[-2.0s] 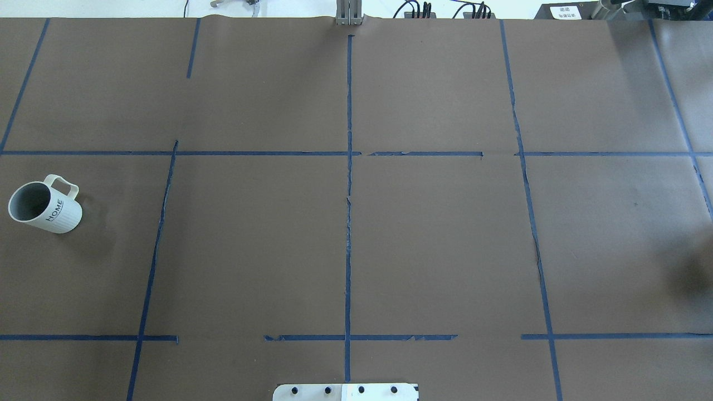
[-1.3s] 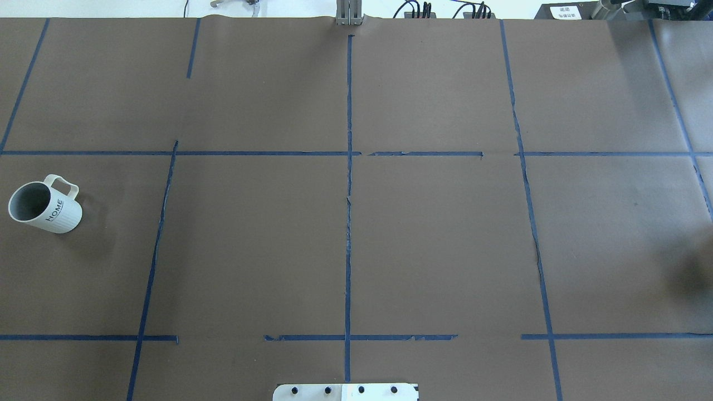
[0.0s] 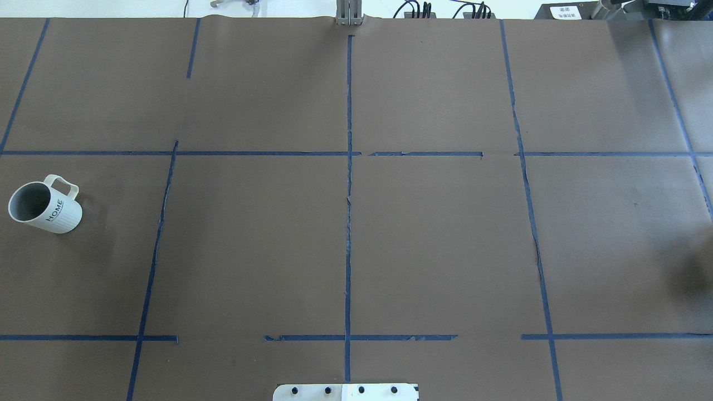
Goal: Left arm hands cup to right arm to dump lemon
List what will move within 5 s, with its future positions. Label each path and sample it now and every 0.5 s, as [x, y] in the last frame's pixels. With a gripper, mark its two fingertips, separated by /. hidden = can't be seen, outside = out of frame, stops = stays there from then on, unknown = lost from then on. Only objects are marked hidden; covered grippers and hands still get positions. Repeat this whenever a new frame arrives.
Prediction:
white mug: [46, 205] [46, 205] [46, 205] [46, 204] [46, 203] [53, 188] [68, 167] [123, 129] [194, 119] [237, 125] [269, 130]
robot's left gripper: outside outside/[10, 188] outside/[26, 198] outside/[28, 201] [12, 198]/[22, 200] [18, 195]/[19, 195] [35, 163]/[37, 163] [90, 124]/[91, 124] [164, 120]/[166, 119] [212, 128]/[214, 127] [244, 134]/[246, 133]
robot's right gripper: outside outside outside outside outside outside outside [640, 124]/[667, 97] [558, 134]/[576, 100] [447, 130]/[470, 94] [378, 140]/[409, 105]

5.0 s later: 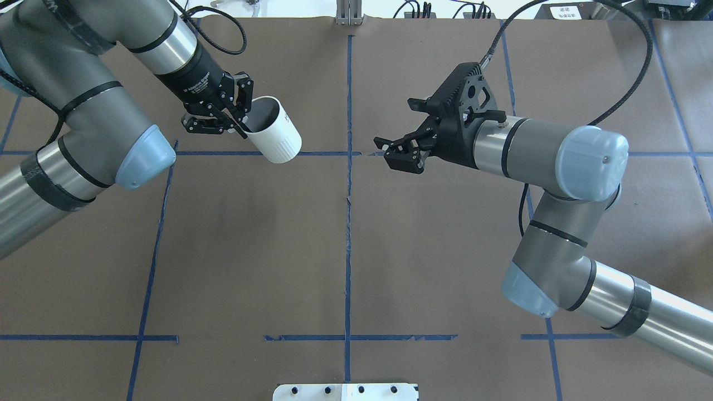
white mug: [271, 130] [311, 134] [338, 137] [349, 139] [356, 140] [357, 140] [357, 140] [357, 140] [405, 110] [509, 82] [640, 106]
robot's left gripper: [247, 135]/[248, 133] [285, 140]/[287, 139] [312, 144]/[314, 143] [325, 146]/[326, 145] [329, 153]/[330, 151] [332, 153]/[333, 152] [325, 157]/[336, 146] [259, 149]/[302, 112] [178, 157]/[222, 142] [88, 140]/[131, 143] [41, 134]/[86, 139]
robot's right gripper: [376, 141]/[407, 106] [351, 159]/[384, 124] [341, 166]/[376, 131] [340, 168]/[374, 132] [340, 168]/[374, 132] [340, 168]/[374, 132] [340, 165]/[371, 133] [343, 165]/[374, 133] [384, 135]/[417, 107] [490, 103]/[526, 83] [608, 120]/[646, 103]

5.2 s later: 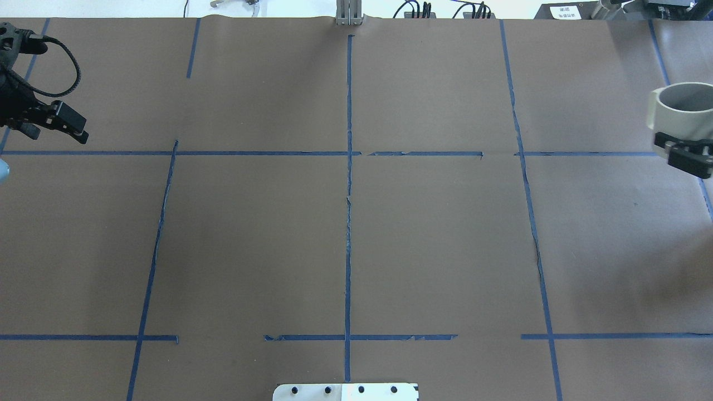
robot's right gripper: [655, 136]/[694, 118] outside outside outside outside outside outside outside outside outside outside

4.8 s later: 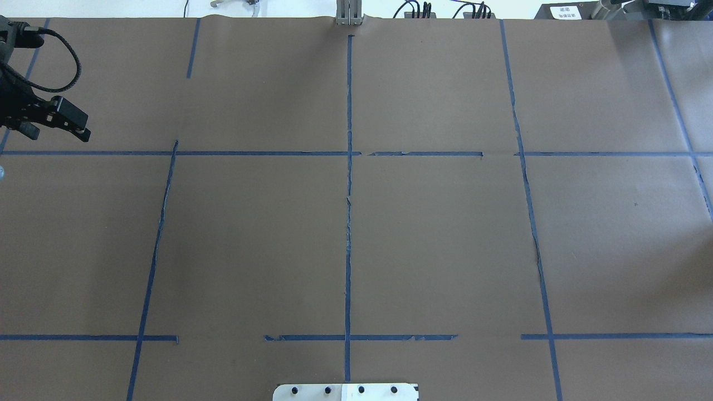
white mug: hidden hidden hidden hidden [691, 61] [639, 70] [540, 88] [441, 105] [376, 121] [350, 135] [335, 144]
robot's left gripper: [39, 136]/[86, 138] [39, 136]/[86, 138] [39, 136]/[86, 138] [39, 137]/[86, 139] [40, 137]/[88, 139] [66, 149]/[111, 154] [101, 150]/[145, 156] [144, 134]/[189, 136] [198, 128]/[245, 118] [246, 128]/[288, 113] [264, 141]/[302, 127]
robot's right gripper: outside outside outside outside outside [625, 67]/[651, 70] [520, 102]/[552, 79] [408, 129]/[441, 106] [355, 136]/[390, 119] [330, 153]/[365, 135] [321, 161]/[357, 144]

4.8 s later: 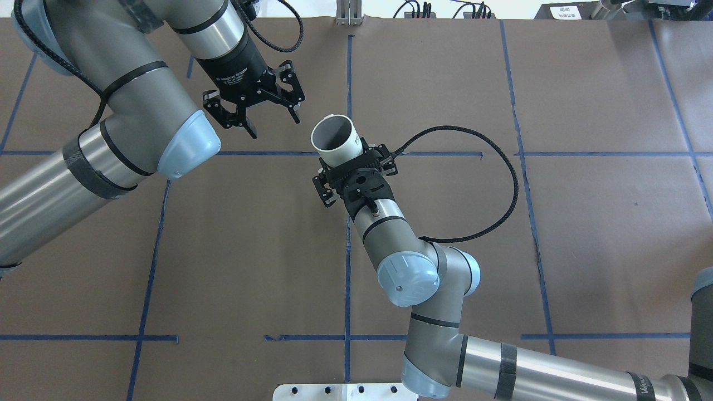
white mug: [338, 143] [332, 146] [327, 149] [324, 150] [324, 150] [325, 150] [327, 149] [324, 140] [282, 112] [205, 89] [121, 108]
robot's left gripper: [257, 135]/[296, 121] [268, 143]/[305, 129] [278, 147]/[313, 133] [286, 155]/[317, 142] [295, 159]/[314, 151] [299, 158]/[309, 154] [304, 156]/[306, 155] [300, 150]/[302, 149] [275, 103]/[276, 102] [181, 90]/[183, 89] [94, 110]/[96, 110]
robot's right gripper: [324, 159]/[359, 142] [319, 162]/[355, 145] [310, 165]/[347, 147] [309, 165]/[346, 148] [309, 165]/[346, 148] [310, 166]/[347, 148] [311, 169]/[352, 150] [312, 170]/[353, 151] [309, 173]/[350, 153] [313, 149]/[355, 130] [357, 111]/[396, 94]

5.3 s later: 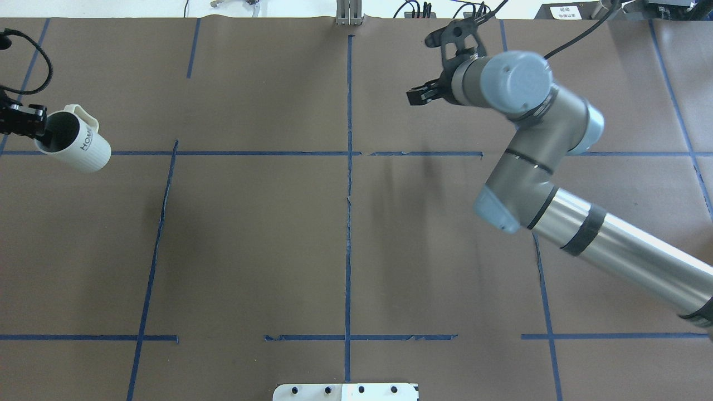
white mug: [74, 138] [40, 172] [38, 188] [50, 202] stops
robot's left gripper: [47, 138]/[49, 138] [8, 173]/[9, 173] [8, 186]/[10, 186] [25, 200]/[27, 200] [23, 201]/[37, 203] outside outside outside outside outside outside
robot's right gripper: [416, 92]/[454, 77] [538, 62]/[576, 49] [607, 61]/[649, 49] [625, 69]/[668, 57] [632, 78]/[676, 67] [673, 105]/outside outside outside outside stops

